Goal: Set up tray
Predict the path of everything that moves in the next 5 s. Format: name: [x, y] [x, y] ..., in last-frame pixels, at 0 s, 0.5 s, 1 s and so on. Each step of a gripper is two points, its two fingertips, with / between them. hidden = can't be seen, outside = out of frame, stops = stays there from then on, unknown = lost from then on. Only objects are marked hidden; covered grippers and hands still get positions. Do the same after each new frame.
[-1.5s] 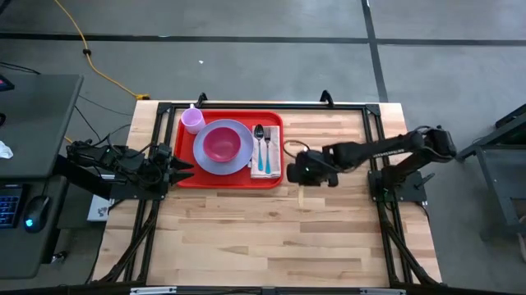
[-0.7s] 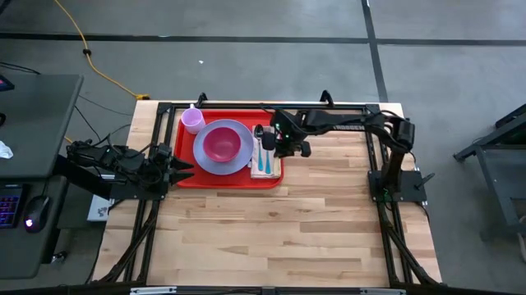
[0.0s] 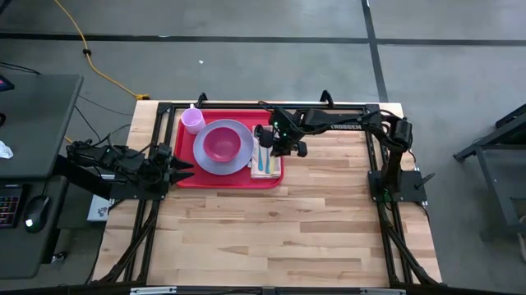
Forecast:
robot's right gripper: [271, 155]/[271, 155] [269, 153]/[269, 153] [271, 152]/[271, 152] [271, 156]/[271, 156] [272, 155]/[273, 155] [273, 155]/[274, 155] [271, 153]/[273, 153] [271, 153]/[274, 153] [271, 151]/[272, 152] [276, 139]/[276, 139] [289, 116]/[289, 116]

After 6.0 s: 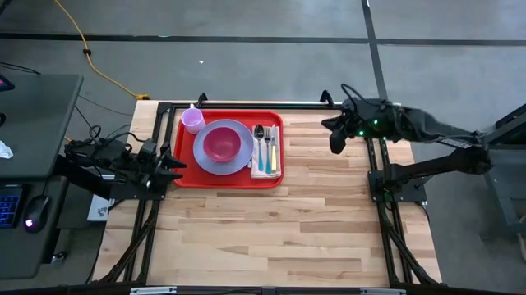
robot's left gripper: [187, 167]/[182, 176] [187, 166]/[183, 177] [197, 170]/[193, 182] [200, 174]/[197, 185] [200, 172]/[196, 184] [206, 176]/[203, 188] stops
robot's right gripper: [320, 122]/[320, 122] [320, 145]/[320, 145] [325, 156]/[325, 156] [328, 157]/[328, 156] stops

